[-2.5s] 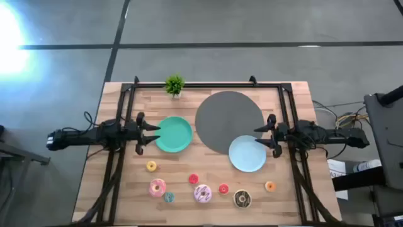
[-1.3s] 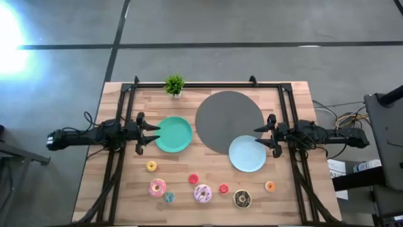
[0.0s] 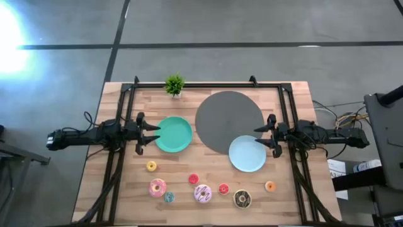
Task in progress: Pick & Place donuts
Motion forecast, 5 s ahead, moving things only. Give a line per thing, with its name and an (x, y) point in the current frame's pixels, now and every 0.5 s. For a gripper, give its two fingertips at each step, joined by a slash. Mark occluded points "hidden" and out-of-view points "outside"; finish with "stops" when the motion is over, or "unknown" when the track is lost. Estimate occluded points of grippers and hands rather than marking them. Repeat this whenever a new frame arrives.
small orange donut: (270, 186) (270, 186) (270, 186) (270, 186) (270, 186) hidden hidden hidden hidden hidden (263, 173)
robot's right gripper: (255, 140)/(254, 132) (255, 140)/(254, 132) (256, 137)/(254, 134) (260, 144)/(256, 143) (264, 167)/(265, 162) (270, 186)/(272, 178) (270, 195)/(272, 187) (268, 197)/(269, 191) (269, 192)/(271, 187) (271, 184)/(271, 184) (261, 175)/(261, 175)

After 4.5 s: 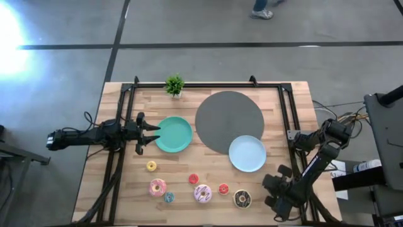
small orange donut: hidden (263, 173) (250, 158) (253, 161) (255, 161) stops
robot's right gripper: (271, 184)/(271, 184) (261, 175)/(261, 175) (250, 157)/(250, 157) (252, 162)/(252, 162) (260, 160)/(262, 160) (266, 156)/(270, 153) (240, 184)/(239, 178) (228, 200)/(226, 193) (226, 199)/(223, 189) (226, 195)/(224, 188) (226, 180)/(226, 179)

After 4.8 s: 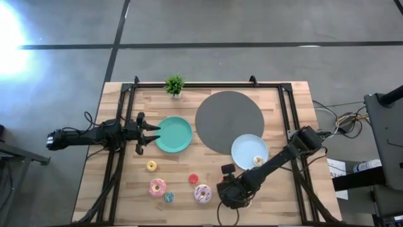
small red patterned donut: (224, 183) hidden hidden hidden hidden (258, 149) stops
robot's right gripper: (225, 188)/(224, 184) (246, 163)/(246, 163) (257, 152)/(257, 152) (256, 151)/(259, 148) (243, 161)/(244, 153) (212, 166)/(213, 159) (195, 179)/(196, 172) (194, 178)/(194, 171) (203, 165)/(203, 165) (238, 141)/(238, 141) (248, 144)/(249, 143)

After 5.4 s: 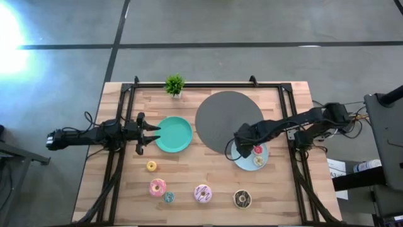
robot's left gripper: (161, 130)/(161, 136) (161, 130)/(161, 136) (161, 130)/(161, 136) (163, 120)/(163, 121) (192, 125)/(193, 130) (216, 129)/(217, 135) (236, 138)/(236, 144) (245, 143)/(245, 149) (242, 142)/(242, 149) (211, 137)/(212, 143) (166, 148)/(167, 154)
robot's right gripper: (247, 144)/(251, 139) (245, 145)/(249, 138) (244, 148)/(247, 141) (241, 146)/(244, 139) (241, 145)/(245, 139) (244, 145)/(248, 139) (247, 145)/(251, 139) (245, 146)/(249, 140) (249, 146)/(253, 141) (238, 148)/(241, 141) (234, 151)/(236, 144)

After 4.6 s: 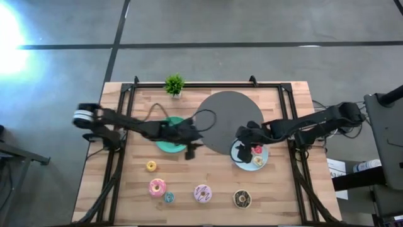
small yellow donut: (151, 166) hidden hidden (151, 166) (158, 164) (184, 152) (211, 145) (221, 146) (223, 146) (225, 146) hidden
robot's left gripper: (203, 138)/(203, 144) (161, 151)/(161, 157) (149, 158)/(149, 164) (153, 161)/(154, 167) (156, 165)/(156, 165) (186, 144)/(186, 144) (216, 142)/(216, 142) (224, 142)/(224, 142) (224, 140)/(224, 140) (220, 134)/(220, 141) (213, 135)/(213, 142)
robot's right gripper: (236, 148)/(239, 141) (234, 151)/(236, 144) (234, 149)/(236, 142) (234, 148)/(236, 142) (234, 147)/(237, 140) (237, 150)/(241, 145) (224, 146)/(228, 145) (223, 144)/(228, 142) (225, 144)/(226, 144) (233, 147)/(233, 147) (243, 154)/(243, 154)

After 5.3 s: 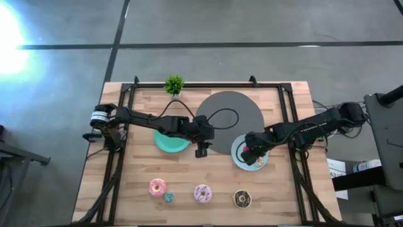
small blue donut: (169, 197) (169, 197) (169, 197) (169, 197) (169, 197) (169, 197) hidden hidden hidden (215, 150) (220, 149)
robot's left gripper: (212, 135)/(212, 143) (209, 136)/(210, 143) (208, 134)/(209, 141) (191, 133)/(191, 140) (160, 174)/(157, 182) (171, 189)/(169, 196) (173, 190)/(171, 197) (172, 194)/(172, 197) (191, 160)/(191, 160) (213, 145)/(213, 145) (222, 143)/(222, 143)
robot's right gripper: (250, 159)/(250, 159) (250, 163)/(250, 163) (248, 162)/(251, 159) (246, 155)/(249, 151) (240, 153)/(243, 147) (241, 151)/(243, 145) (244, 150)/(246, 144) (243, 150)/(245, 144) (230, 156)/(233, 153) (222, 149)/(224, 147) (222, 148)/(224, 146)

